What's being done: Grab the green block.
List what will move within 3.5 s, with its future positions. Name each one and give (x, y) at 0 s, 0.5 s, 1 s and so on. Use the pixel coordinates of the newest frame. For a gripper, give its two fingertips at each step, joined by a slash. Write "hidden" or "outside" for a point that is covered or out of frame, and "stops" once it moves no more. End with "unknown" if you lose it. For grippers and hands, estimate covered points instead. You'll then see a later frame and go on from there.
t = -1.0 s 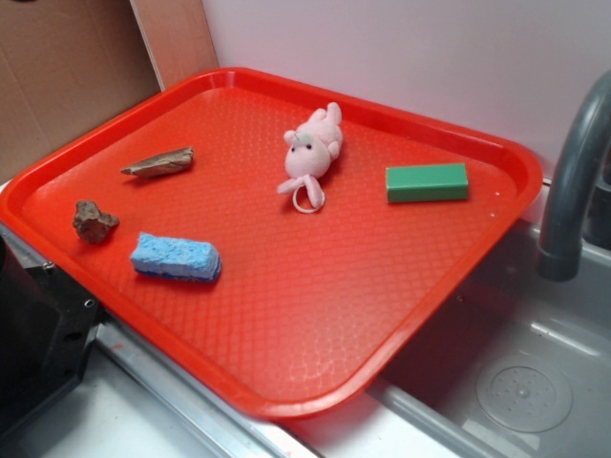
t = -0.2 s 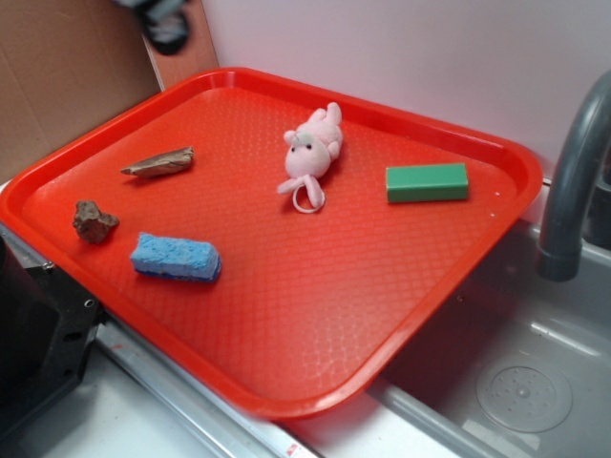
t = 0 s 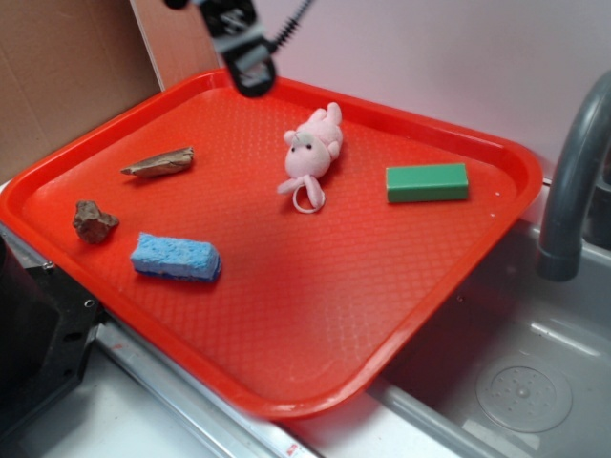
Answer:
green block: (427, 182) (427, 182) (427, 182) (427, 182) (427, 183) (424, 183) (403, 177) (300, 81)
robot's right gripper: (239, 37)/(262, 72) (355, 105)/(376, 144) (402, 121)/(421, 161) (404, 122)/(423, 161) (407, 146)/(422, 186) (423, 162)/(439, 202) (396, 152)/(411, 180) (249, 53)/(285, 63)

